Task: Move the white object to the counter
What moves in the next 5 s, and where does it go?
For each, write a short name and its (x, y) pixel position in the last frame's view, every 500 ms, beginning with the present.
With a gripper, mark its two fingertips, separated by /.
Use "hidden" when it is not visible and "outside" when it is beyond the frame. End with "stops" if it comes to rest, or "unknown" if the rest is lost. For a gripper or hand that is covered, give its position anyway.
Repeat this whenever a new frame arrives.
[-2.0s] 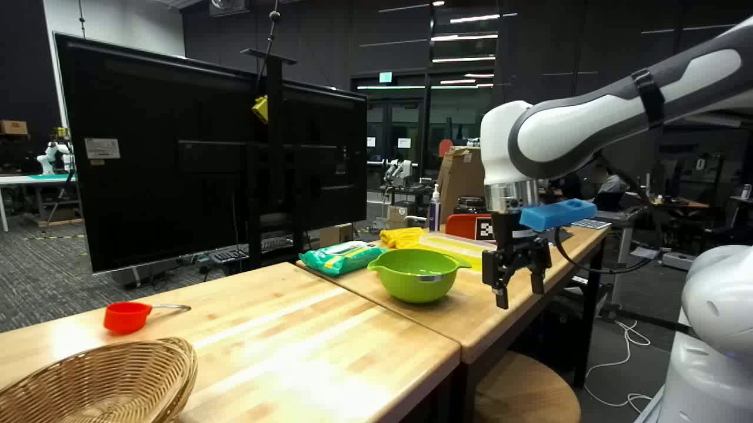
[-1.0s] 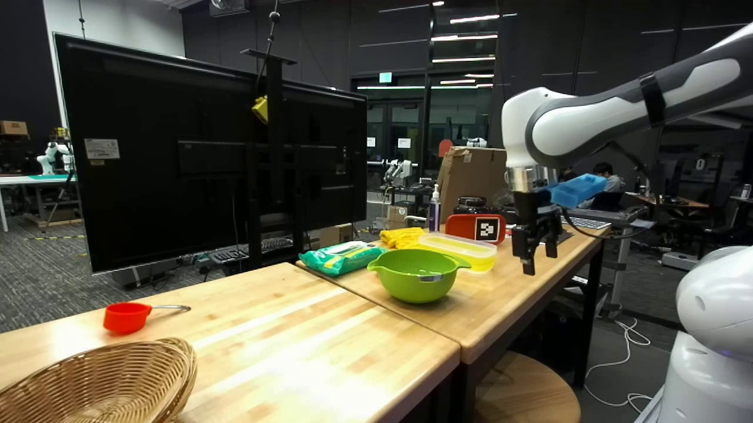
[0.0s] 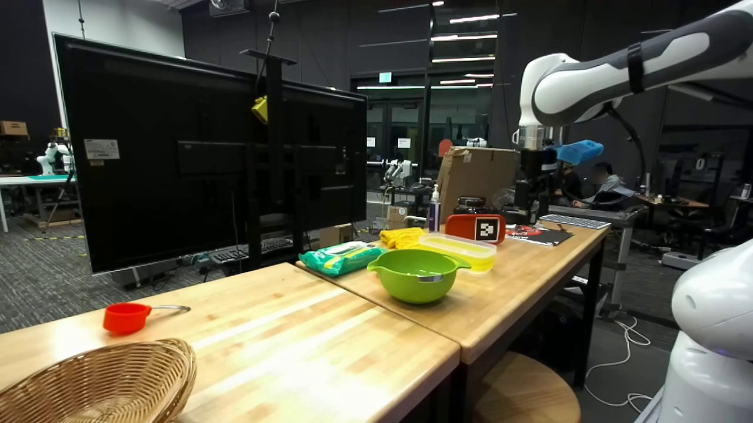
gripper: (541, 214)/(524, 224) (540, 205)/(518, 210) (530, 195)/(507, 198) (525, 197)/(503, 200) (504, 203)/(483, 204) (486, 212)/(465, 212) (482, 224)/(461, 224) (483, 225)/(461, 224) (480, 236)/(456, 232) (481, 244)/(455, 241) (479, 252)/(453, 247)

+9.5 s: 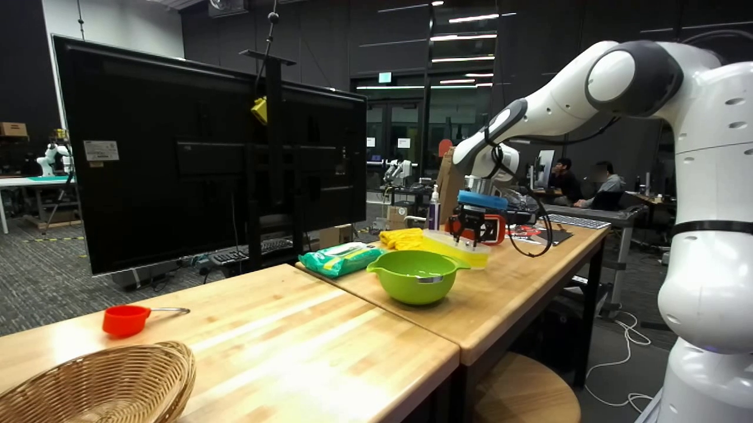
white plastic clip: (465, 246) (464, 241) (464, 236) (468, 230) (482, 223) (497, 224) (512, 233) (519, 243) (518, 253) stops
gripper: (472, 252)/(457, 249) (471, 250)/(456, 247) (471, 239)/(456, 238) (468, 225)/(453, 224) (481, 215)/(466, 213) (507, 218)/(493, 216) (523, 228)/(509, 226) (526, 244)/(513, 241) (526, 247)/(508, 243) (526, 238)/(502, 233) (513, 228)/(494, 221)

